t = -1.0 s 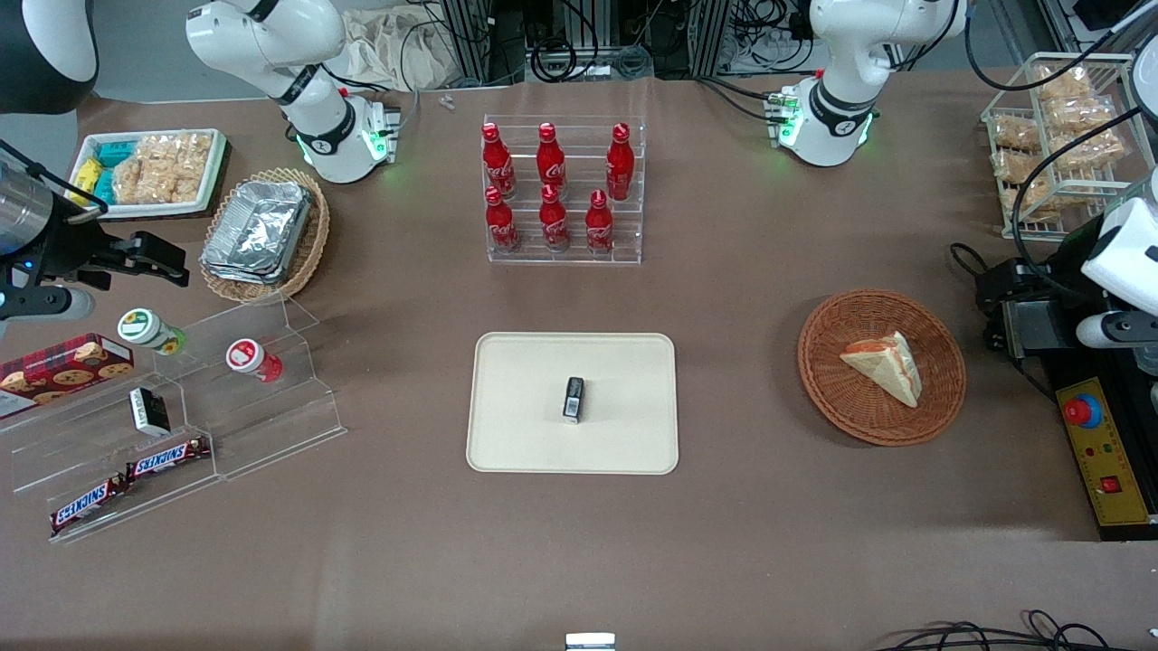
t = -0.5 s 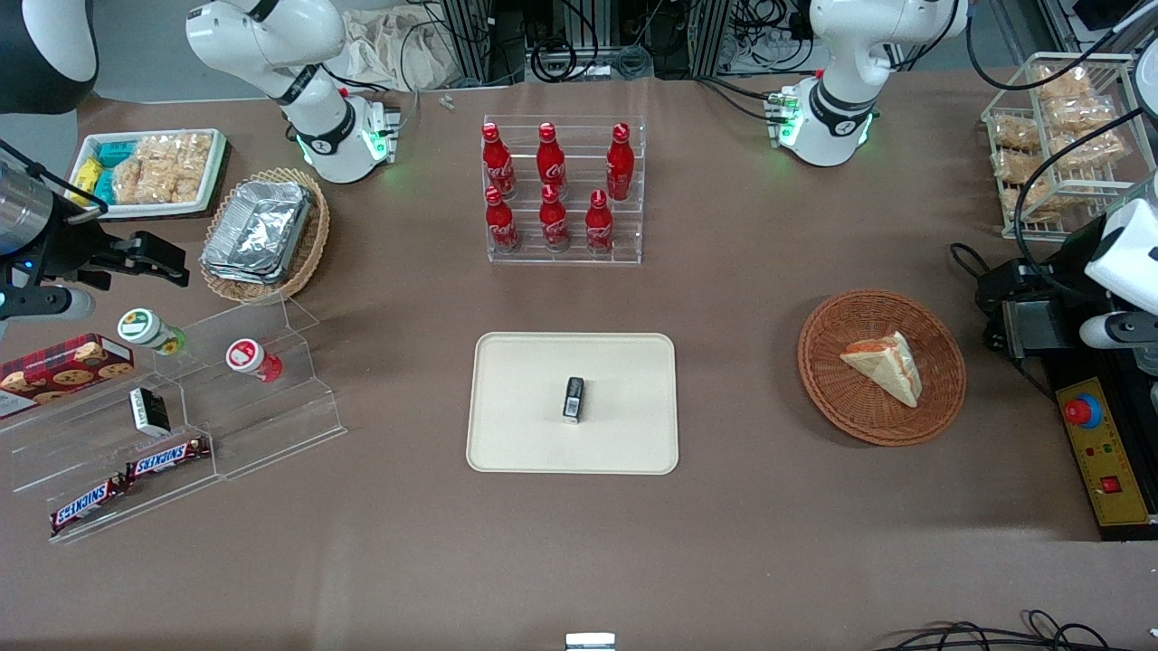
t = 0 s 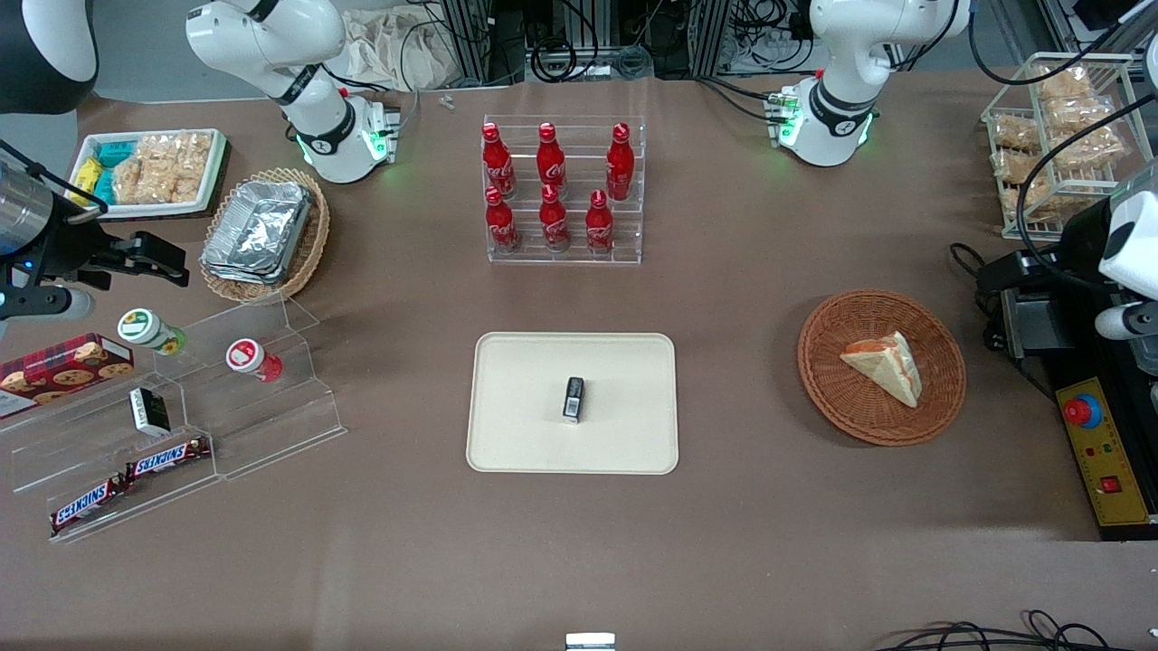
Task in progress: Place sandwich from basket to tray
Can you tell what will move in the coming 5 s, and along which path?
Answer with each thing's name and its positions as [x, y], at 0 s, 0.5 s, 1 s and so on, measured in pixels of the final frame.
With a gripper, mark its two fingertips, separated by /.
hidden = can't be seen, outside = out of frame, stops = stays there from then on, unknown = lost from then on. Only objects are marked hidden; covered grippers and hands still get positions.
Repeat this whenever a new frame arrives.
triangular sandwich: [885, 365] [885, 365] [885, 365] [885, 365] [890, 363] [881, 359] [803, 364] [726, 369] [664, 386] [645, 396] [644, 398]
right gripper: [979, 289]/[979, 271] [947, 321]/[941, 305] [901, 361]/[890, 346] [877, 373]/[868, 359] [879, 376]/[871, 361] [876, 368]/[871, 354] [793, 372]/[805, 363] [711, 375]/[739, 373] [649, 395]/[679, 395] [631, 410]/[660, 410] [652, 415]/[687, 415]

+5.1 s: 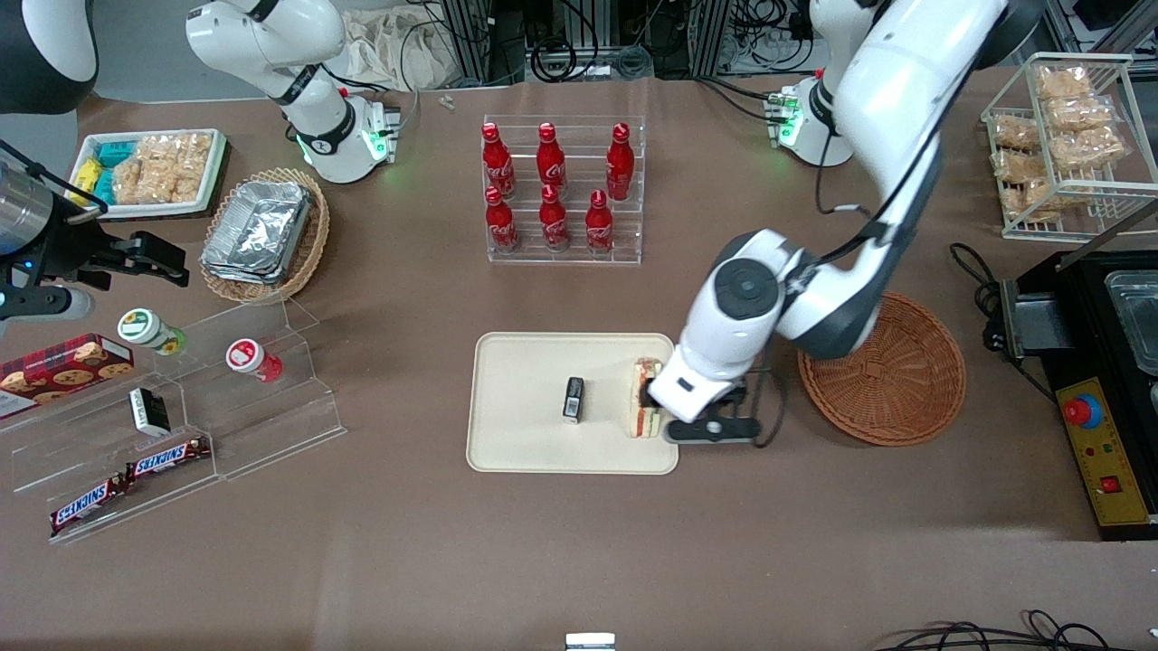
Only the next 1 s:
right gripper: [660, 416]/[698, 416] [779, 368]/[801, 359] [897, 321]/[903, 301]

